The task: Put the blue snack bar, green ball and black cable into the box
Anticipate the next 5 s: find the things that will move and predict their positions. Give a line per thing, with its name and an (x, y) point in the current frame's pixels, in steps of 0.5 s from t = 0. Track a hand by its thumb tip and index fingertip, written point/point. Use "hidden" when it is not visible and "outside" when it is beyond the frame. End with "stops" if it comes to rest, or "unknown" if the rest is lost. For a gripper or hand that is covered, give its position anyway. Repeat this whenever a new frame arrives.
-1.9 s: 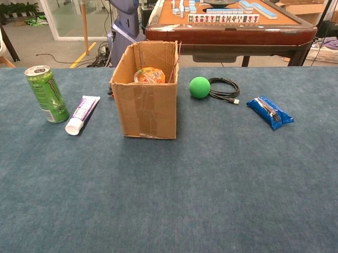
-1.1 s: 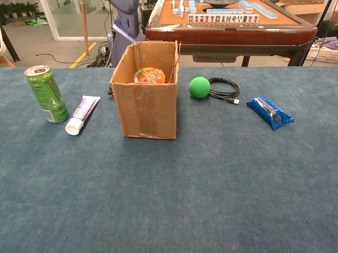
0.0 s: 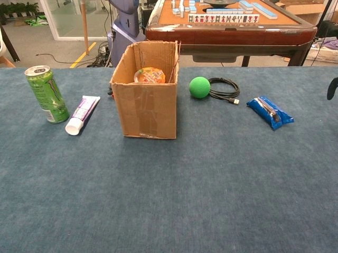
blue snack bar: (270, 112) (270, 112) (260, 112) (248, 112) (248, 112) (248, 112) (248, 112) (248, 112) (245, 98) (226, 55) (178, 24)
five-fingered robot hand: (337, 103)/(329, 99) (316, 110)/(304, 109) (283, 118)/(271, 116) (264, 113)/(251, 112) (275, 101)/(263, 85) (273, 105)/(259, 88) (261, 119)/(239, 99) (257, 120)/(241, 106) (253, 106)/(239, 93) (233, 64)/(219, 49) (189, 37)/(173, 16)

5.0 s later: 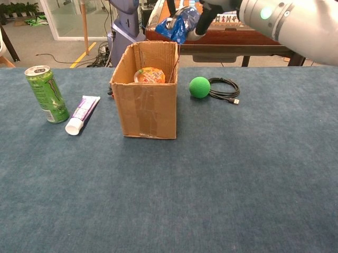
blue snack bar: (178, 24) (161, 72) (157, 77) stops
five-fingered robot hand: (189, 37)/(173, 16) (168, 62)/(148, 31) (201, 54)/(185, 14) (229, 54)/(215, 21) (233, 62)/(221, 52) (222, 70)/(213, 72) (205, 74)/(196, 74) (205, 77)/(195, 79) (212, 63)/(206, 73) (217, 58)/(210, 65) (216, 65)/(208, 69)

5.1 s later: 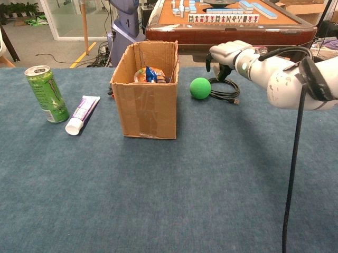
green ball: (200, 88) (201, 88) (202, 91) (203, 94) (203, 93) (203, 92) (203, 92) (203, 93) (205, 89) (205, 68) (195, 47)
five-fingered robot hand: (215, 67)/(208, 71) (213, 73)/(206, 77) (218, 74)/(210, 78) (230, 69)/(221, 76) (232, 78)/(223, 64) (225, 88)/(212, 66) (215, 100)/(201, 78) (209, 102)/(198, 82) (211, 97)/(201, 78) (211, 78)/(202, 57) (202, 58)/(191, 32)

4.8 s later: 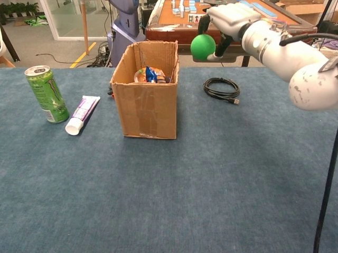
green ball: (203, 47) (184, 47) (168, 52) (162, 71) stops
five-fingered robot hand: (209, 58)/(200, 35) (191, 57)/(177, 28) (182, 56)/(164, 20) (204, 52)/(186, 10) (238, 66)/(228, 40) (238, 90)/(234, 74) (232, 101)/(231, 88) (232, 103)/(232, 93) (232, 105)/(233, 97) (232, 103)/(232, 97) (232, 101)/(232, 98)

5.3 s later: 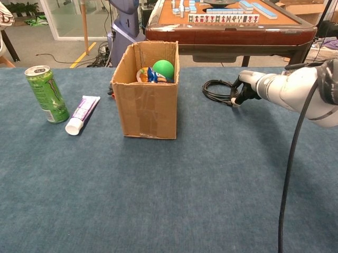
five-fingered robot hand: (232, 100)/(231, 98) (228, 104)/(226, 100) (229, 96)/(227, 94) (234, 94)/(230, 88) (235, 107)/(228, 93) (230, 105)/(225, 96) (230, 105)/(225, 98) (231, 105)/(228, 100) (233, 104)/(230, 101) (232, 96)/(229, 93) (229, 75)/(226, 72)

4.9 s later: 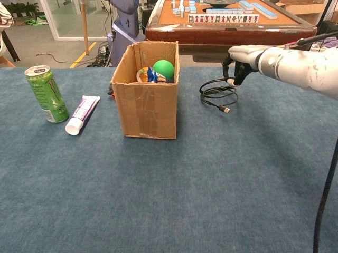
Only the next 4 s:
coiled black USB cable: (219, 94) (223, 66) (210, 28) (179, 26) (155, 50) (160, 68) stops
five-fingered robot hand: (229, 81)/(226, 79) (230, 52)/(228, 48) (219, 11)/(216, 9) (188, 7)/(185, 6) (162, 30)/(157, 23) (185, 37)/(172, 12) (247, 10)/(232, 0) outside outside

